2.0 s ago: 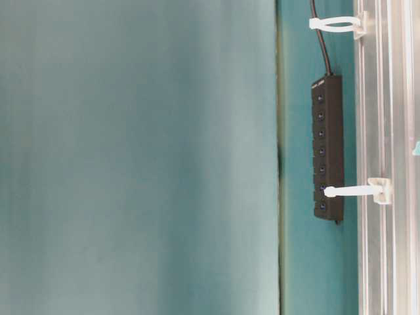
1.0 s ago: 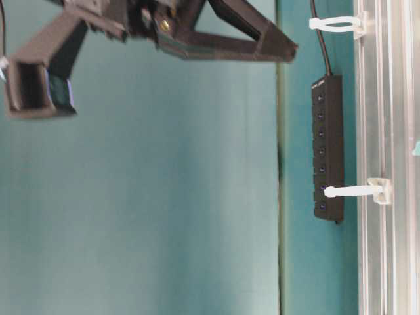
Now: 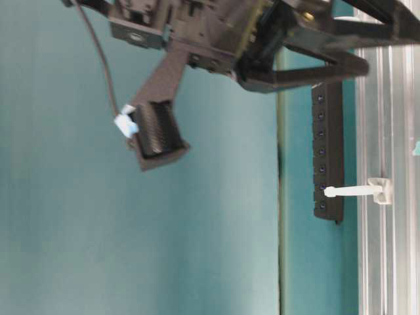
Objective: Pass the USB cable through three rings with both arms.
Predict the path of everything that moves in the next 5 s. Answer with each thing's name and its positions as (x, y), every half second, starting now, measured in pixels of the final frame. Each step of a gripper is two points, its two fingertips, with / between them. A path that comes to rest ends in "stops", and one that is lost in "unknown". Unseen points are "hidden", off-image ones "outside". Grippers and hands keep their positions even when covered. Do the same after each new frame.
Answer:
right gripper: (369, 68)/(419, 31) (395, 68)/(419, 37) (419, 69)/(419, 43) (419, 67)/(419, 47) (419, 66)/(419, 56) (419, 61)/(419, 55) (419, 54)/(419, 50) (419, 34)/(419, 30) (364, 6)/(367, 5) outside outside

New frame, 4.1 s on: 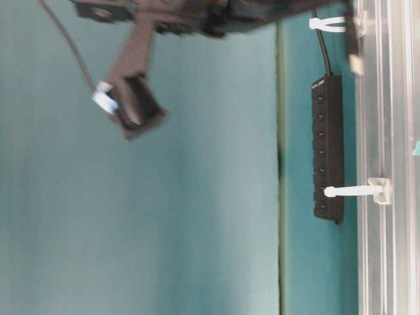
black USB cable: (352, 38) hidden hidden hidden (348, 13) (348, 20) (333, 41) (333, 43) (334, 40) (331, 43) (329, 43)
right gripper: (348, 0)/(352, 0) outside outside outside outside outside (346, 8)/(349, 4) (348, 10)/(351, 6) (348, 7)/(352, 3) (346, 10)/(350, 6) (345, 14)/(348, 9)
left gripper: outside outside outside outside outside outside outside (181, 196)/(190, 200) (249, 126)/(258, 129) (303, 81)/(314, 86) (327, 58)/(338, 61)

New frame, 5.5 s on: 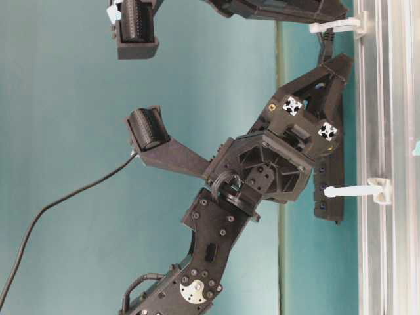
black USB cable: (327, 45) (325, 46) (325, 49) (324, 52) (321, 58) (319, 65) (325, 70) (326, 73) (325, 75) (333, 80) (357, 94)
right gripper: (345, 14)/(348, 10) (344, 15)/(347, 10) (333, 19)/(347, 8) (319, 23)/(348, 5) (314, 51)/(348, 32) (316, 85)/(346, 70) (327, 89)/(334, 82) (328, 93)/(335, 86) (325, 101)/(331, 94) (338, 104)/(345, 97) (370, 124)/(375, 116)
left gripper: (331, 60)/(350, 57) (335, 59)/(348, 58) (336, 64)/(347, 65) (337, 71)/(347, 74) (331, 84)/(341, 88) (326, 100)/(335, 105) (330, 109)/(340, 115) (326, 113)/(336, 119) (298, 140)/(311, 142) (250, 206)/(269, 211) (250, 244)/(271, 260)

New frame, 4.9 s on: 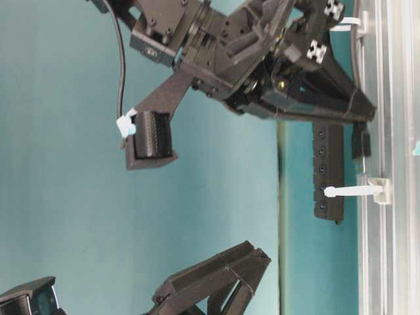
black USB cable: (358, 91) (353, 106) (355, 118) (355, 121) (356, 122) (356, 122) (357, 123) (357, 126) (359, 134) (361, 141) (362, 144)
right gripper: (371, 118)/(377, 110) (365, 150)/(370, 142) (365, 174)/(370, 166) (362, 183)/(367, 176) (361, 186)/(367, 178) (362, 186)/(367, 179) (363, 185)/(368, 179) (355, 189)/(363, 184) (334, 210)/(343, 208) (331, 236)/(339, 229) (325, 235)/(349, 241)
left gripper: (248, 242)/(269, 258) (257, 251)/(280, 268) (276, 254)/(300, 269) (318, 240)/(344, 248) (352, 213)/(381, 214) (364, 206)/(383, 208) (369, 204)/(381, 208) (361, 212)/(374, 217) (346, 237)/(359, 243) (325, 256)/(336, 265) (314, 265)/(325, 276)

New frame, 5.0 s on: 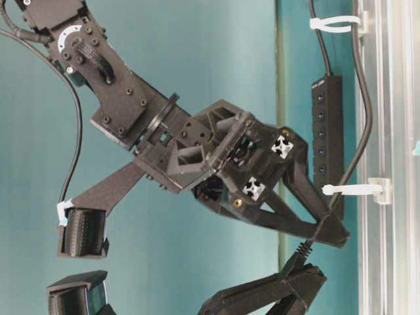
black USB cable: (362, 144) (362, 148) (361, 152) (369, 155) (371, 157) (373, 157) (375, 157) (375, 157) (370, 155) stops
right gripper: (325, 235)/(349, 241) (320, 237)/(343, 244) (316, 239)/(337, 247) (354, 249)/(362, 244) (365, 262)/(370, 253) (370, 270)/(374, 260) (375, 276)/(378, 266) (379, 288)/(382, 278) (380, 308)/(384, 300) (373, 314)/(378, 312) (368, 314)/(374, 314)
left gripper: (314, 265)/(325, 276) (310, 275)/(323, 287) (306, 286)/(319, 298) outside outside outside outside outside outside outside outside

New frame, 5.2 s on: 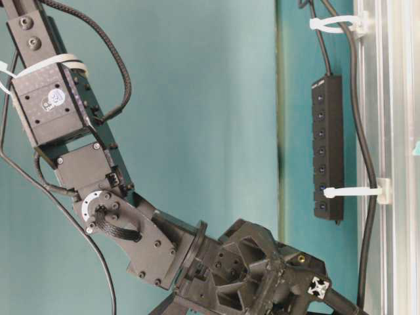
black USB cable: (367, 155) (367, 155) (367, 155) (367, 155) (366, 155) (366, 155) (366, 155) (368, 154) (370, 151) (373, 149) (383, 146)
right gripper: (368, 314)/(373, 314) (369, 314)/(374, 314) (371, 314)/(376, 314) (374, 314)/(379, 314) (368, 314)/(373, 314) (362, 314)/(368, 314) (365, 314)/(373, 314) (353, 311)/(361, 309) (330, 304)/(337, 300) (306, 298)/(313, 291) (239, 256)/(245, 247)

